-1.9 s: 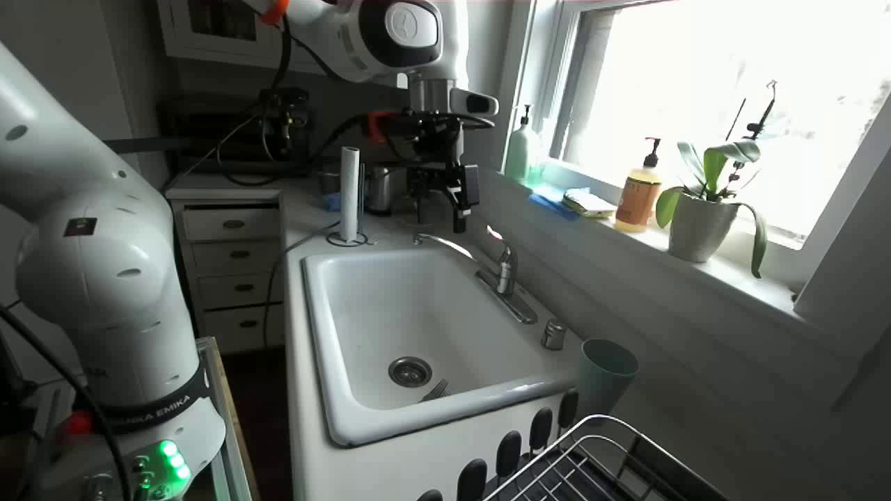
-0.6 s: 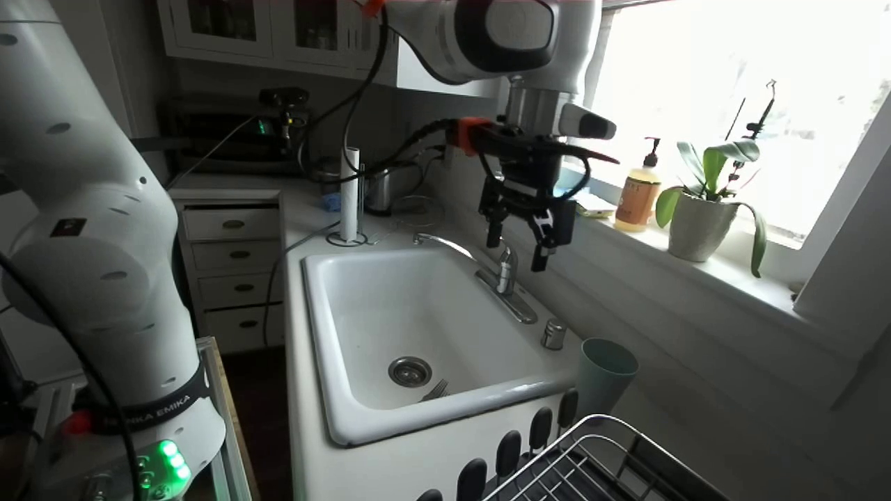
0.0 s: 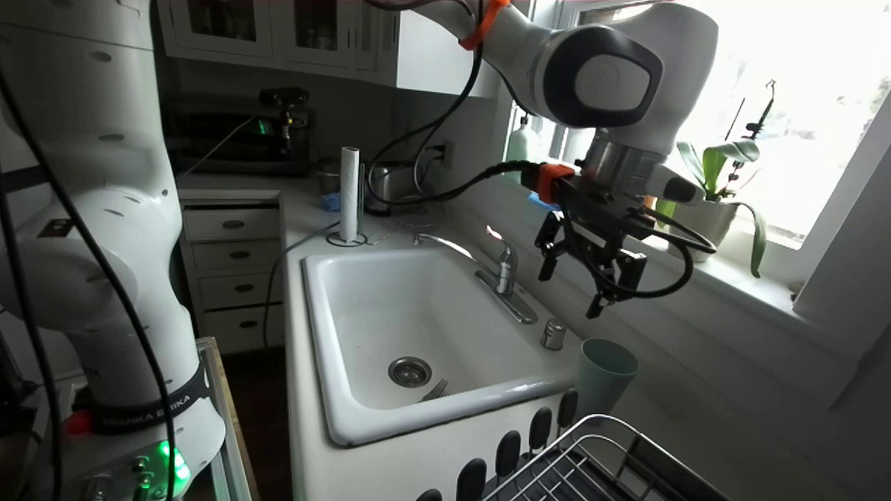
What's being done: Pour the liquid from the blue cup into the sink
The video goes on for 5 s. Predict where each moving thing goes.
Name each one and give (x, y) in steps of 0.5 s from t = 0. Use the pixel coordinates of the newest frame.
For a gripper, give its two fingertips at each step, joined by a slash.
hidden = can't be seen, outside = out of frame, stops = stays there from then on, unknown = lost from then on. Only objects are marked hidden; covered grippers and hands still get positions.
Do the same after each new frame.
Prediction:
blue cup: (603, 381) (603, 381) (603, 381) (603, 381) (600, 377) (597, 372) (589, 366) (550, 352) (517, 341) (521, 341) (519, 321)
gripper: (591, 316)/(546, 283) (604, 330)/(559, 294) (645, 374)/(599, 332) (651, 393)/(610, 352) (638, 394)/(620, 375) (627, 382)/(624, 380) (617, 373)/(615, 371) (578, 344)/(575, 343) (540, 330)/(537, 330) (544, 327)/(542, 327) (533, 304)/(531, 305)

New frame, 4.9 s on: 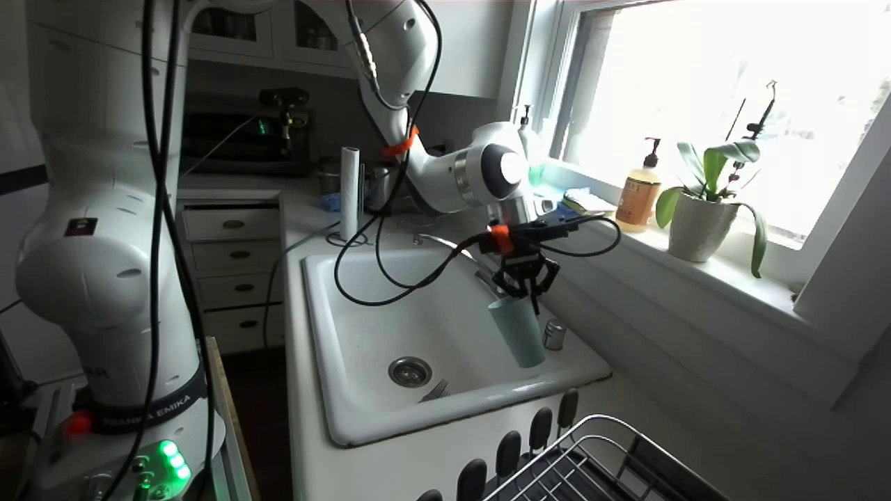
blue cup: (518, 330) (523, 299) (521, 295) (522, 294) (524, 292) (518, 299) (515, 306) (520, 306) (536, 309) (561, 321) (576, 334)
gripper: (536, 312)/(533, 312) (529, 279)/(527, 281) (526, 272)/(524, 273) (522, 268)/(521, 269) (523, 266)/(521, 268) (522, 276)/(520, 277) (518, 288)/(516, 290) (533, 295)/(530, 295) (559, 291)/(556, 291) (589, 312)/(585, 311) (609, 335)/(605, 334)

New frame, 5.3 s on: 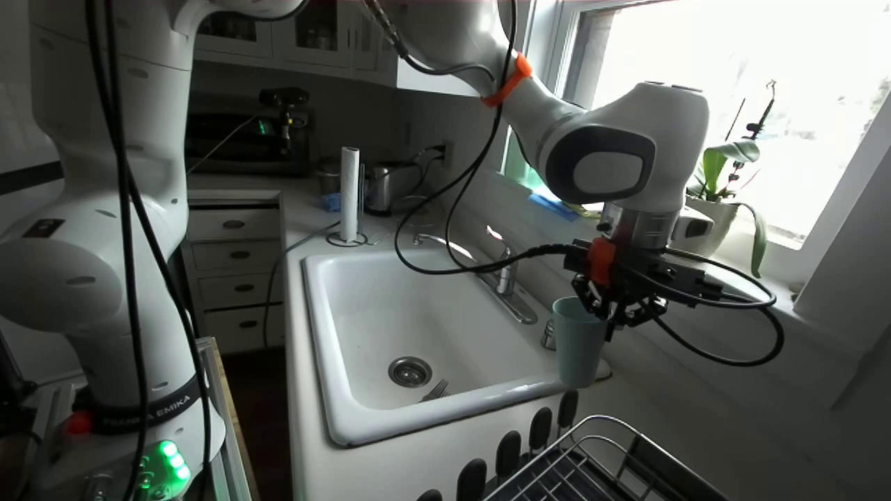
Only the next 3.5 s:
blue cup: (579, 341) (596, 356) (604, 367) (609, 377) stops
gripper: (607, 338)/(604, 337) (619, 353)/(615, 351) (633, 376)/(630, 375) (634, 382)/(629, 379) (660, 376)/(626, 359) (673, 328)/(617, 306) (637, 295)/(584, 275) (614, 285)/(564, 266)

